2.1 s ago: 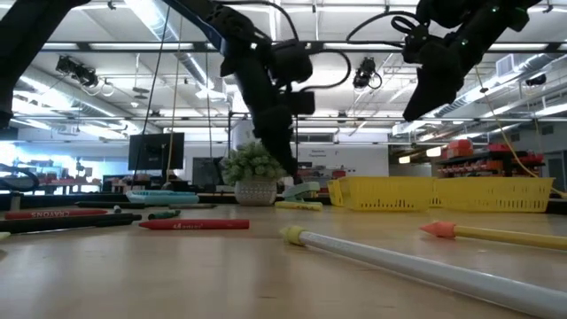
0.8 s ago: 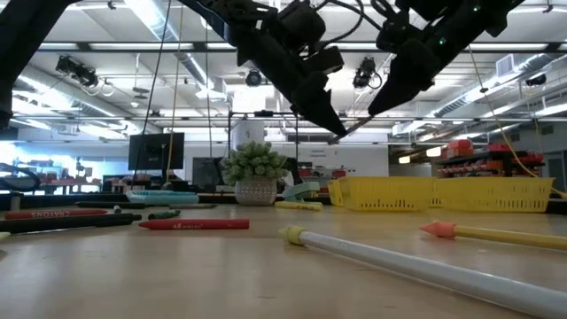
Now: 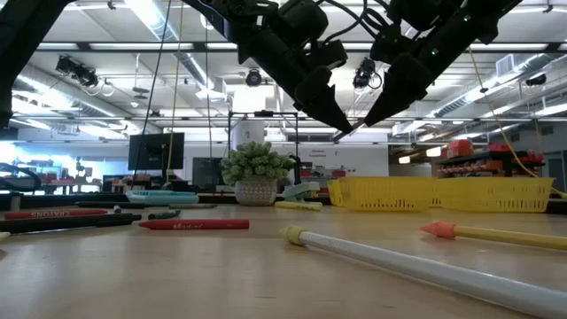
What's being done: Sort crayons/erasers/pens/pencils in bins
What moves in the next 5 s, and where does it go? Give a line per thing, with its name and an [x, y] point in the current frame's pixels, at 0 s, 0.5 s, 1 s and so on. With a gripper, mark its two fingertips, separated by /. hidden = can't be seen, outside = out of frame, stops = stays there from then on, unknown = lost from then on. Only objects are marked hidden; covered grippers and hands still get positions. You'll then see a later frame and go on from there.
gray crayon: [353, 128] [353, 128] [353, 128] [353, 128] [370, 146] [375, 160] hidden hidden hidden hidden hidden
robot's left gripper: [350, 129]/[350, 129] [350, 130]/[350, 129] [349, 130]/[350, 130] [345, 131]/[347, 132] [324, 120]/[326, 121] [311, 123]/[314, 124] [309, 115]/[312, 111] [315, 110]/[317, 107] [318, 107]/[319, 105] [303, 127]/[304, 126] [292, 87]/[292, 86]
robot's right gripper: [366, 123]/[367, 125] [366, 122]/[366, 124] [366, 122]/[366, 123] [367, 125]/[366, 125] [382, 140]/[381, 141] [385, 151]/[385, 152] [387, 174]/[387, 174] [388, 191]/[387, 191] [388, 189]/[388, 190] [388, 155]/[389, 158] [385, 136]/[385, 142]

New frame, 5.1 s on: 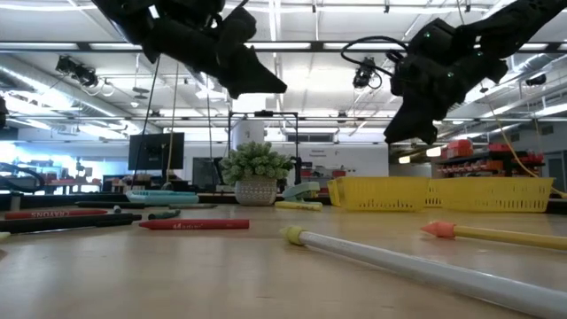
robot's left gripper: [284, 91]/[284, 90] [266, 113]/[266, 112] [261, 117]/[261, 116] [278, 81]/[278, 80] [275, 38]/[274, 38] [256, 61]/[255, 60] [248, 61]/[247, 59] [249, 61]/[248, 61] [248, 65]/[247, 65] [247, 75]/[247, 74] [247, 75]/[247, 74]
robot's right gripper: [385, 134]/[385, 141] [373, 124]/[374, 128] [365, 119]/[366, 123] [327, 134]/[328, 137] [305, 159]/[310, 160] [299, 180]/[305, 181] [286, 190]/[292, 191] [277, 178]/[283, 179] [282, 197]/[289, 198] [286, 207]/[293, 207] [290, 202]/[296, 202]

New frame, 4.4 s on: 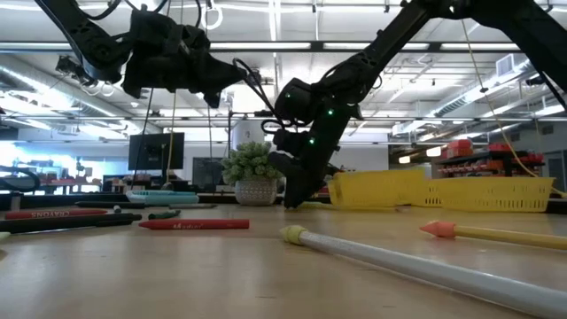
yellow pen: [309, 206] [308, 205] [307, 205] [306, 205] [306, 205] [305, 205] [302, 205] [299, 205] [296, 205] [287, 188] [314, 175]
robot's right gripper: [286, 207]/[293, 207] [288, 202]/[294, 202] [288, 204]/[294, 205] [298, 172]/[304, 173] [297, 182]/[302, 182] [296, 198]/[301, 197] [295, 209]/[300, 208] [292, 207]/[297, 206] [287, 207]/[289, 207] [276, 191]/[278, 191] [313, 176]/[314, 176]

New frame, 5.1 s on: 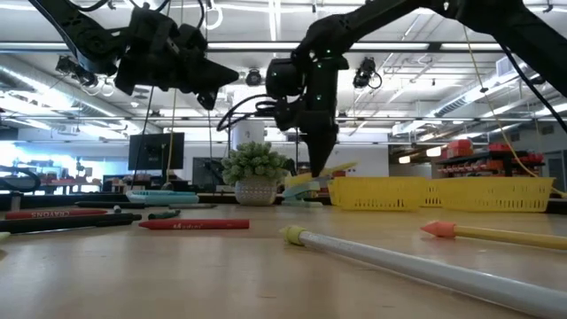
yellow pen: [321, 173] [365, 169] [410, 166] [446, 165] [450, 173] [454, 179] [454, 179] hidden hidden hidden hidden
robot's right gripper: [315, 173]/[315, 174] [342, 143]/[343, 143] [409, 157]/[411, 157] [432, 173]/[433, 172] [437, 180]/[438, 180] [440, 182]/[441, 181] [440, 181]/[441, 180] [437, 181]/[439, 178] [402, 165]/[404, 165] [373, 140]/[372, 141] [372, 160]/[370, 159]

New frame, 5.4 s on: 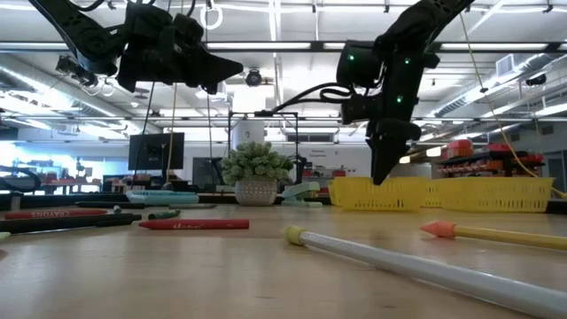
black pen: [111, 205] [111, 205] [111, 205] [111, 205] [111, 205] [111, 205] [111, 205] [111, 205] [111, 205] [110, 204] [150, 177]
robot's left gripper: [243, 68]/[243, 67] [242, 75]/[242, 74] [242, 75]/[242, 74] [241, 79]/[241, 79] [236, 102]/[235, 100] [194, 122]/[193, 119] [117, 171]/[112, 170] [113, 192]/[104, 193] [112, 207]/[104, 208] [110, 208]/[107, 209] [133, 178]/[131, 178]
robot's right gripper: [377, 184]/[374, 182] [385, 184]/[380, 184] [398, 187]/[392, 186] [387, 173]/[383, 171] [363, 106]/[363, 113] [312, 114]/[314, 118] [314, 119]/[313, 121] [317, 123]/[315, 125] [318, 123]/[315, 125] [317, 124]/[316, 126] [317, 129]/[317, 132]

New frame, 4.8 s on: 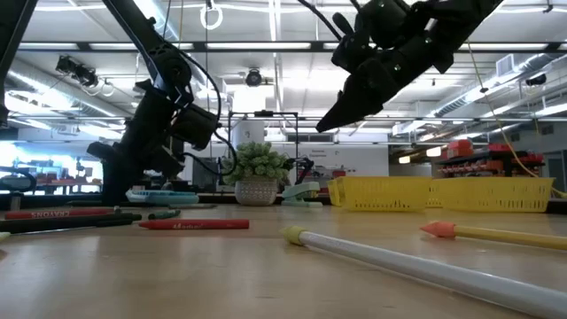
black pen: [109, 204] [212, 136] [289, 90] [298, 75] [307, 60] [306, 64] [305, 68] [305, 71] [331, 93] [371, 124] [409, 143]
robot's left gripper: [111, 203]/[109, 203] [208, 142]/[208, 141] [291, 89]/[291, 87] [308, 63]/[307, 61] [309, 62]/[308, 60] [309, 63]/[308, 61] [307, 69]/[307, 68] [307, 71]/[307, 68] [292, 89]/[291, 86] [276, 85]/[275, 84] [275, 84]/[275, 83]
robot's right gripper: [318, 127]/[317, 130] [316, 126]/[318, 129] [322, 47]/[323, 57] [306, 42]/[308, 51] [300, 48]/[303, 55] [300, 47]/[303, 55] [295, 61]/[297, 67] [297, 64]/[298, 65] [307, 89]/[308, 89] [361, 127]/[362, 127] [413, 147]/[414, 146]

